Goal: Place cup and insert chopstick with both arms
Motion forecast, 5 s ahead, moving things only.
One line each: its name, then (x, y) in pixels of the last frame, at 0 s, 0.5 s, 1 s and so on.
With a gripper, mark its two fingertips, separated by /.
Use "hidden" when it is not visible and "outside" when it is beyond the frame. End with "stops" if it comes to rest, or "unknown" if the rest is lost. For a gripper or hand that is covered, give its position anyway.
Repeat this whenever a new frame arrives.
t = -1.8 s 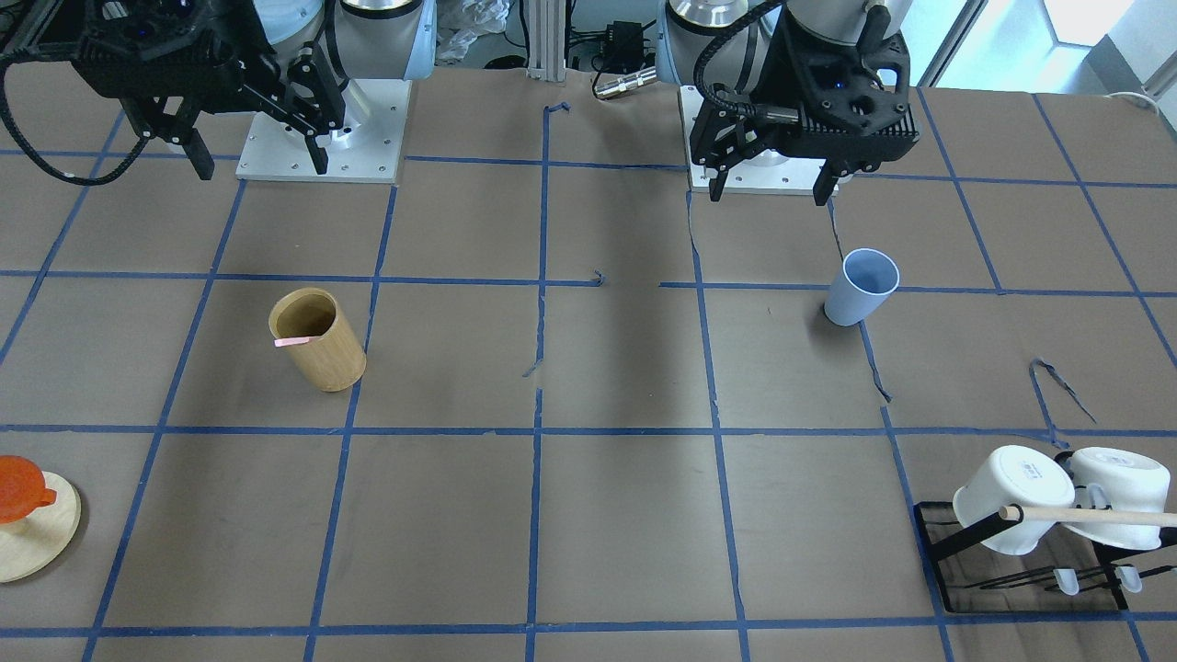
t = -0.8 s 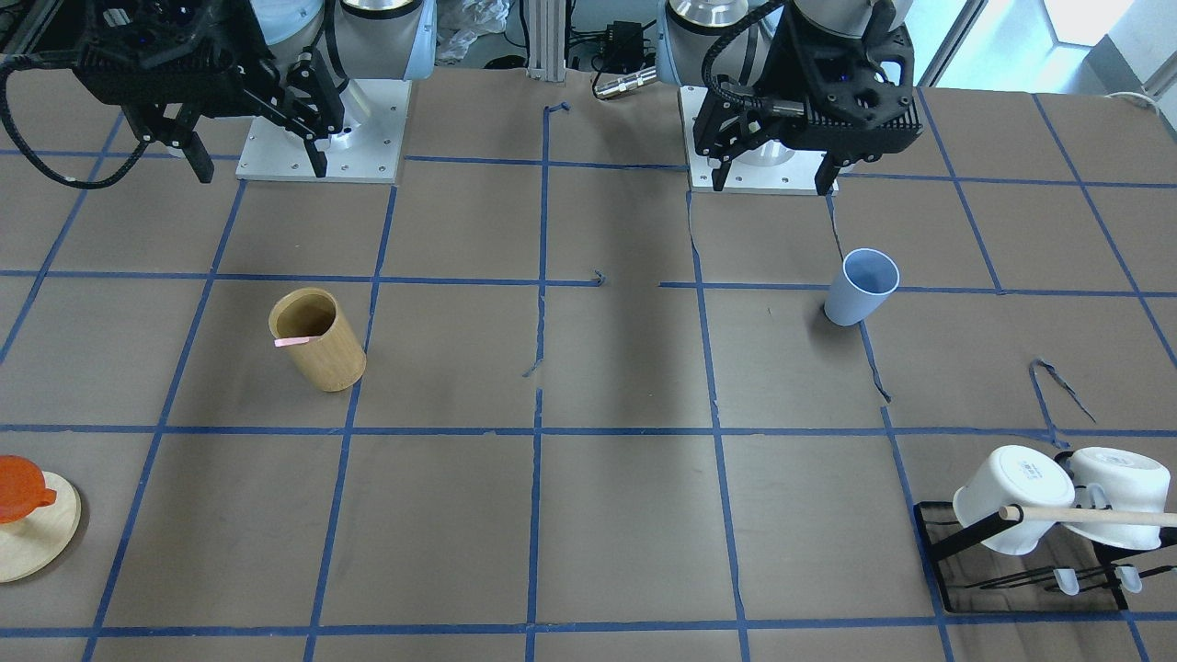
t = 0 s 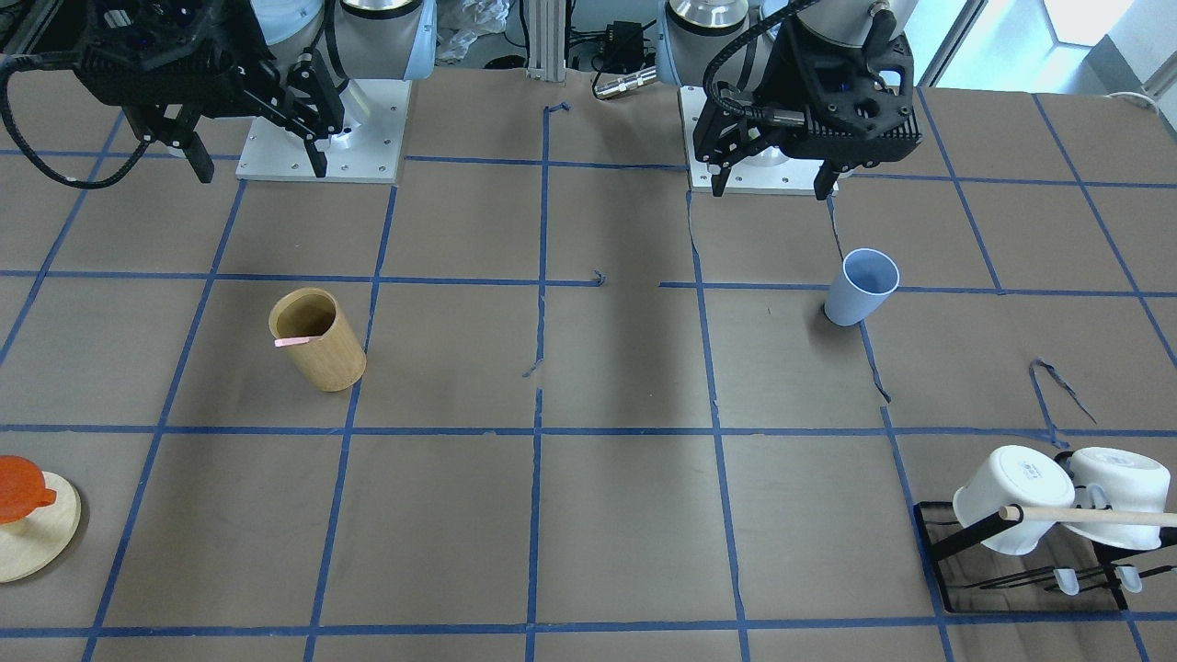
light blue cup: (861, 287) (861, 287) (861, 287) (861, 287) (861, 287) (861, 287) (841, 293) (821, 299) (801, 305) (709, 328) (607, 355)
pink chopstick: (305, 340) (305, 340) (305, 340) (305, 340) (305, 340) (305, 340) (305, 340) (305, 340) (305, 340) (288, 318) (268, 292)
robot's left gripper: (814, 193)/(720, 191) (815, 195)/(722, 193) (823, 196)/(733, 195) (856, 218)/(780, 211) (858, 264)/(795, 259) (862, 273)/(806, 271) (845, 275)/(819, 275) (843, 284)/(840, 284) (787, 291)/(783, 292) (655, 323)/(652, 324) (542, 355)/(539, 356)
robot's right gripper: (319, 174)/(215, 178) (318, 173)/(214, 176) (323, 204)/(222, 208) (324, 298)/(230, 303) (328, 315)/(245, 318) (321, 329)/(244, 329) (318, 345)/(247, 345) (310, 333)/(271, 333) (297, 333)/(291, 333) (291, 326)/(285, 326) (264, 283)/(257, 283)

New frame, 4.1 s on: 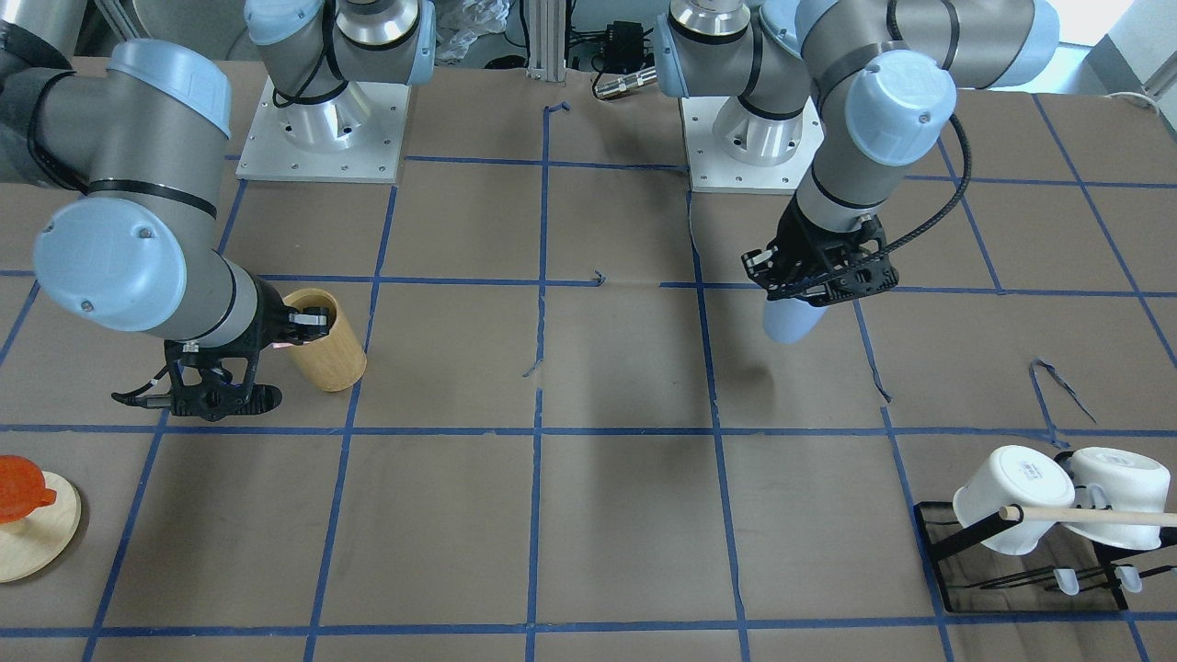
light blue cup: (798, 305) (697, 332) (595, 358) (538, 374) stops
pink chopstick: (305, 340) (286, 315) (266, 289) (250, 269) (255, 269) (298, 290) (375, 296) (453, 310) (520, 325) (528, 343) (529, 361)
robot's left gripper: (772, 293)/(768, 294) (638, 328)/(635, 330) (535, 356)/(532, 357) (518, 368)/(513, 370) (544, 363)/(496, 381) (622, 306)/(544, 322) (738, 238)/(659, 233) (811, 243)/(723, 227) (824, 246)/(735, 230) stops
robot's right gripper: (297, 333)/(291, 333) (289, 324)/(283, 324) (261, 277)/(253, 277) (231, 239)/(222, 239) (232, 241)/(224, 242) (286, 264)/(277, 265) (366, 265)/(358, 266) (458, 275)/(450, 276) (520, 300)/(513, 302) (524, 314)/(518, 315) (528, 337)/(522, 338)

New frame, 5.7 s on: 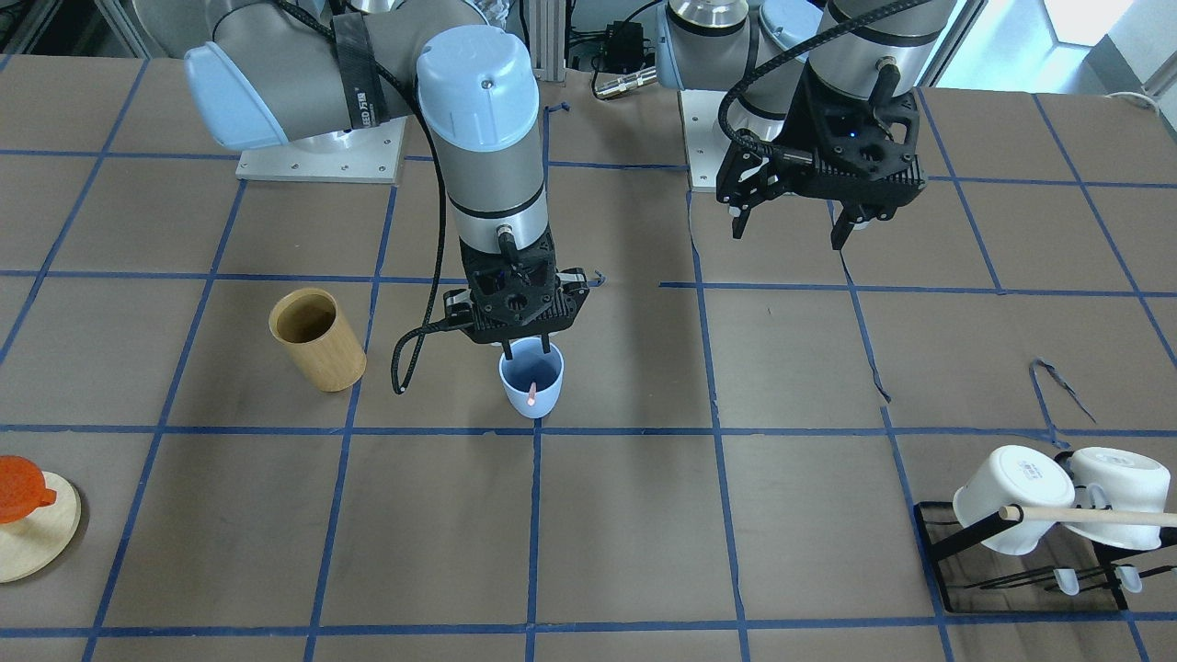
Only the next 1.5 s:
robot's right gripper: (542, 345)/(509, 351) (515, 339)/(427, 350) (370, 286)/(274, 288) (336, 250)/(236, 248)

